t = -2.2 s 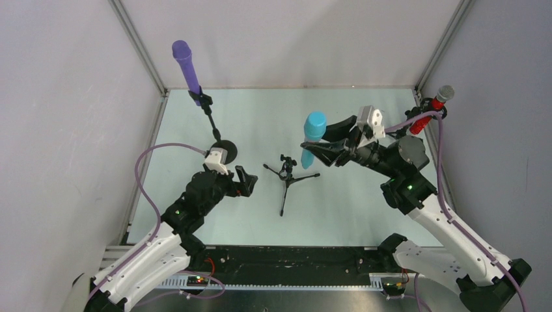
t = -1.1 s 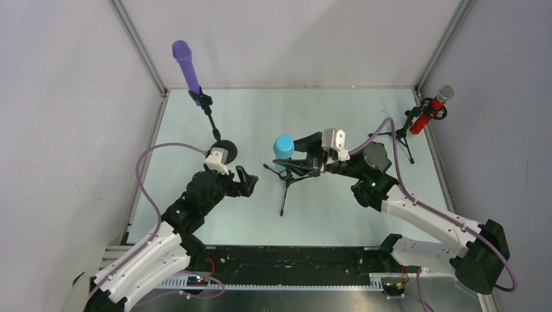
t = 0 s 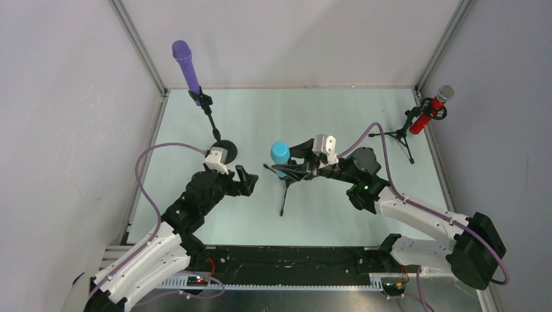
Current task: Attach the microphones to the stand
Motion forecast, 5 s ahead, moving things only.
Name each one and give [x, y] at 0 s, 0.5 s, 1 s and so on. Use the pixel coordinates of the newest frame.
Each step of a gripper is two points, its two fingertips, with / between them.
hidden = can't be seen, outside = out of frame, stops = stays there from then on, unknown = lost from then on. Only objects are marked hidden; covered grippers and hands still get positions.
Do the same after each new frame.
blue microphone: [280, 159] [281, 161] [282, 161] [282, 160] [280, 160] [281, 160] [282, 160] [282, 160] [282, 160] [277, 157] [264, 148]
robot's left gripper: [235, 172]/[256, 175] [235, 172]/[256, 175] [236, 173]/[257, 176] [236, 173]/[258, 176] [237, 173]/[258, 176] [237, 173]/[258, 176] [237, 173]/[258, 176] [248, 172]/[267, 181] [271, 178]/[285, 196] [271, 162]/[290, 177] [255, 161]/[274, 171]
robot's right gripper: [272, 164]/[274, 152] [273, 166]/[275, 155] [274, 165]/[277, 154] [273, 164]/[276, 153] [273, 165]/[276, 154] [272, 165]/[276, 154] [275, 183]/[284, 159] [282, 179]/[292, 154] [293, 171]/[306, 148] stops

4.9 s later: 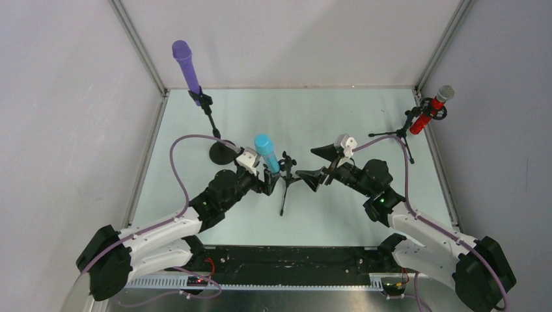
blue microphone: [267, 152] [260, 140] [260, 133] [260, 133] [261, 132] [262, 129] [260, 125] [258, 115] [259, 108] [262, 98] [263, 95]
black tripod stand with clip: [288, 178] [288, 178] [288, 178] [288, 178] [288, 178] [287, 178] [287, 177] [289, 175] [291, 171] stops
robot's left gripper: [260, 162]/[280, 173] [250, 158]/[270, 166] [243, 152]/[266, 158] [232, 150]/[256, 155] [229, 153]/[253, 158] [228, 155]/[252, 160] [229, 156]/[252, 161] [230, 157]/[254, 162] [245, 162]/[267, 173] [277, 163]/[291, 183] [297, 160]/[298, 161]
robot's right gripper: [296, 170]/[311, 149] [295, 172]/[307, 152] [287, 170]/[294, 148] [280, 167]/[286, 148] [279, 161]/[282, 152] [279, 161]/[281, 152] [279, 157]/[281, 148] [279, 150]/[282, 140] [280, 144]/[284, 134] [281, 137]/[285, 128] [283, 135]/[287, 126]

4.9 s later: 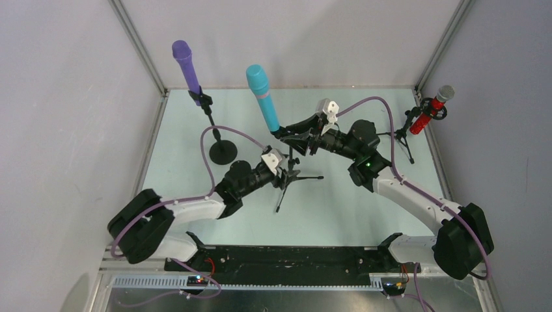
blue microphone: [262, 96] [265, 94] [272, 101] [276, 118] stops
robot's left gripper: [290, 156]/[300, 169] [298, 157]/[300, 159] [298, 163]/[300, 166] [298, 163]/[300, 165] [292, 156]/[306, 174] [283, 158]/[299, 177] [272, 169]/[288, 187] [252, 170]/[272, 182] [222, 158]/[246, 163] [195, 155]/[221, 155] [182, 160]/[207, 157]
robot's right gripper: [281, 136]/[286, 127] [284, 133]/[288, 124] [283, 133]/[290, 117] [284, 134]/[296, 110] [288, 135]/[302, 110] [290, 138]/[304, 114] [295, 143]/[309, 122] [315, 146]/[331, 134] [346, 151]/[367, 150] [362, 167]/[386, 168] [362, 162]/[386, 162]

